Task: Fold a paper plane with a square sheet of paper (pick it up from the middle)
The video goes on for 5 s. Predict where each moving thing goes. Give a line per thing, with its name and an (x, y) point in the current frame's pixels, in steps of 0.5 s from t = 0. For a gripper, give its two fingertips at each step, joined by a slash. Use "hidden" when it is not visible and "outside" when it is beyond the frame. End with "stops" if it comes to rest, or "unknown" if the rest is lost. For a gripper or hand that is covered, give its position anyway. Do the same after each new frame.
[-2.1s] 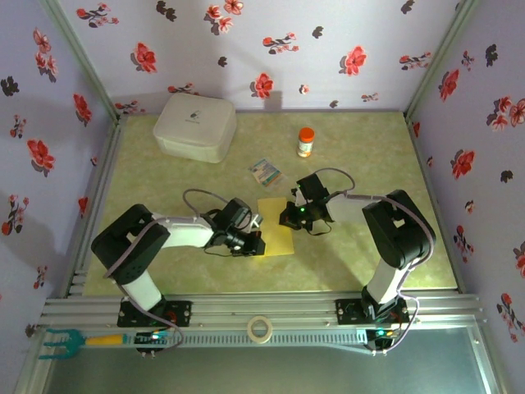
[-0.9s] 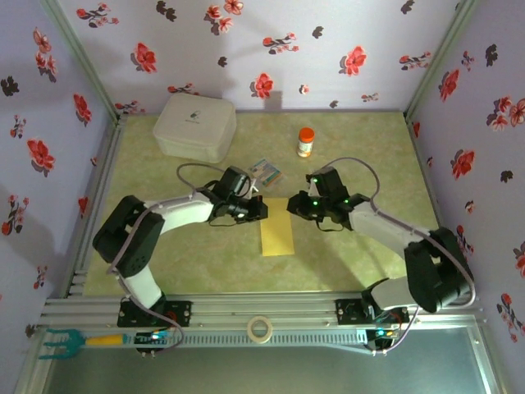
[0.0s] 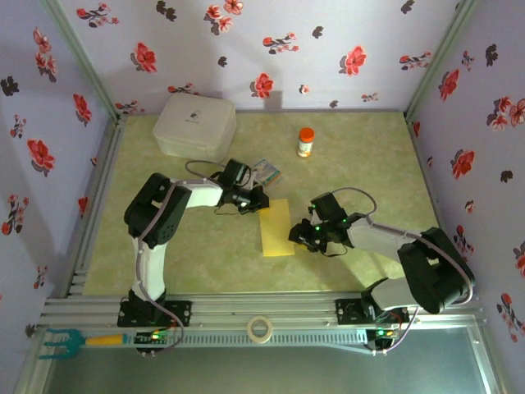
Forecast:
robot's left gripper: (269, 207)/(269, 207) (269, 207)/(269, 207) (269, 207)/(269, 207) (269, 207)/(269, 207) (269, 207)/(269, 207) (269, 207)/(269, 207) (269, 206)/(270, 206) (269, 197)/(276, 195) (246, 189)/(259, 190) (221, 192)/(247, 195) (218, 197)/(243, 198)
robot's right gripper: (290, 240)/(297, 244) (289, 245)/(297, 249) (289, 245)/(296, 250) (286, 245)/(292, 249) (282, 238)/(290, 244) (281, 228)/(287, 233) (283, 228)/(287, 231) (285, 228)/(285, 228) (287, 225)/(287, 225) stops

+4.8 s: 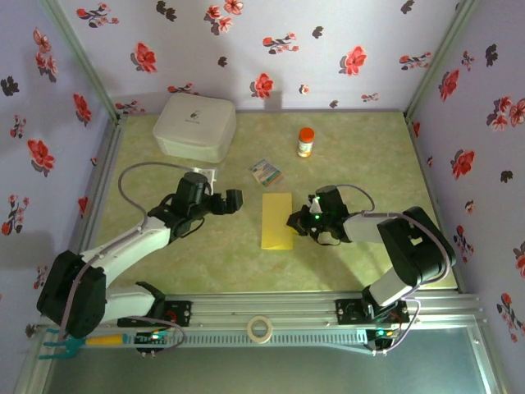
robot's left gripper: (214, 194)/(239, 195) (234, 207)/(256, 211) (262, 234)/(277, 249) (279, 229)/(292, 250) (279, 230)/(288, 246) (282, 232)/(287, 242) (283, 237)/(283, 238) (280, 227)/(280, 227) (288, 230)/(288, 230) (286, 233)/(286, 234) (283, 234)/(283, 234)
robot's right gripper: (287, 224)/(287, 224) (286, 224)/(287, 225) (286, 224)/(287, 225) (286, 223)/(287, 224) (286, 222)/(287, 224) (286, 222)/(287, 224) (286, 221)/(289, 224) (301, 214)/(306, 219) (297, 230)/(297, 230) (294, 238)/(294, 238) (295, 238)/(295, 238)

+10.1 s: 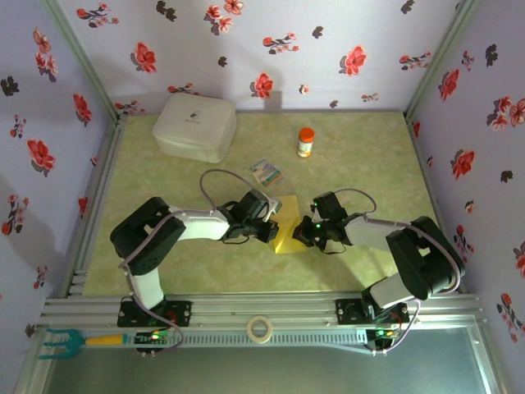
robot's right gripper: (294, 238)/(295, 238) (294, 238)/(295, 238) (294, 238)/(295, 238) (295, 237)/(295, 238) (296, 237)/(296, 238) (296, 237)/(296, 238) (296, 238)/(296, 238) (297, 237)/(297, 238) (299, 229)/(300, 229) (293, 225)/(293, 226) (295, 229)/(295, 230)

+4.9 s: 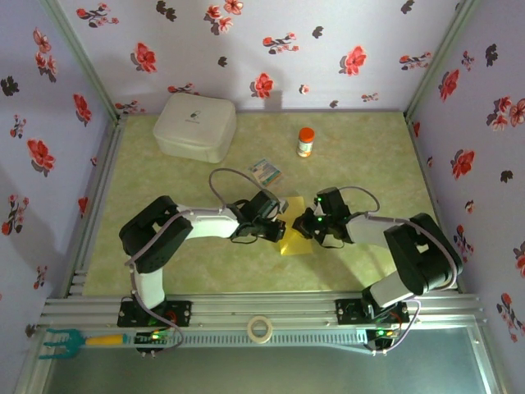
robot's right gripper: (293, 228)/(294, 228) (298, 226)/(298, 226) (299, 223)/(299, 224) (300, 219)/(300, 219) (304, 214)/(304, 214) (292, 227)/(292, 228) (295, 223)/(296, 224) (301, 238)/(301, 239) stops

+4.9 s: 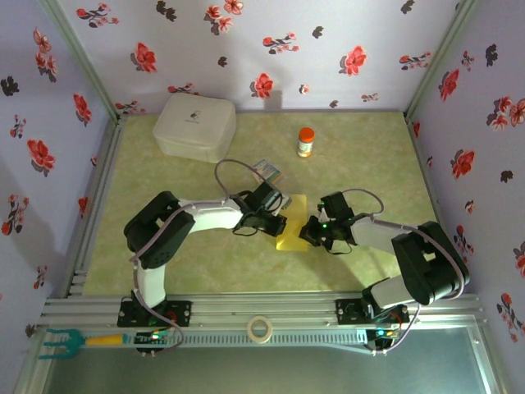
robot's right gripper: (301, 237)/(302, 237) (302, 236)/(302, 237) (298, 236)/(298, 236) (300, 239)/(300, 239) (299, 239)/(300, 239) (299, 238)/(299, 239) (299, 238)/(300, 239) (299, 238)/(300, 238) (299, 238)/(300, 238) (299, 238)/(300, 238) (300, 227)/(300, 227)

